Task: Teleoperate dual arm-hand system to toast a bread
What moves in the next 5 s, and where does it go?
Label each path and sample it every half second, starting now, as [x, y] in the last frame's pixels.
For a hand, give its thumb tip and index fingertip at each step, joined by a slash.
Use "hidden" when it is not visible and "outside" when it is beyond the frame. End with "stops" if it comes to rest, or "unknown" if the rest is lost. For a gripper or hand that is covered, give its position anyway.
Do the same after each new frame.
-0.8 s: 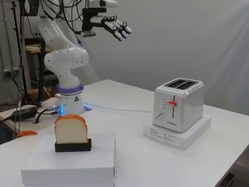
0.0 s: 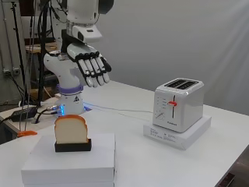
slice of bread with orange crust: [71, 132] [78, 122] [84, 112] [103, 92] [177, 69] [190, 74] [189, 74] [189, 74] [189, 72] [186, 77] [186, 83]
five-fingered robot hand: [109, 70]/[107, 81] [102, 78]/[102, 87] [95, 86]/[97, 92] [103, 79]/[108, 82] [170, 58]/[183, 63] [184, 64]/[195, 69] [184, 64]/[195, 69] [183, 64]/[194, 69] [183, 60]/[193, 67] [181, 67]/[191, 73] [177, 84]/[191, 90]

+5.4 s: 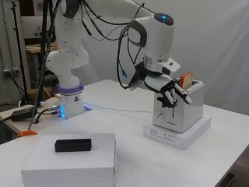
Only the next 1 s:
slice of bread with orange crust: [186, 87] [185, 89] [185, 97]
red toaster lever: [172, 104] [172, 106] [171, 116]
five-fingered robot hand: [173, 97]/[190, 103] [167, 111]/[184, 119] [160, 122]/[176, 132]

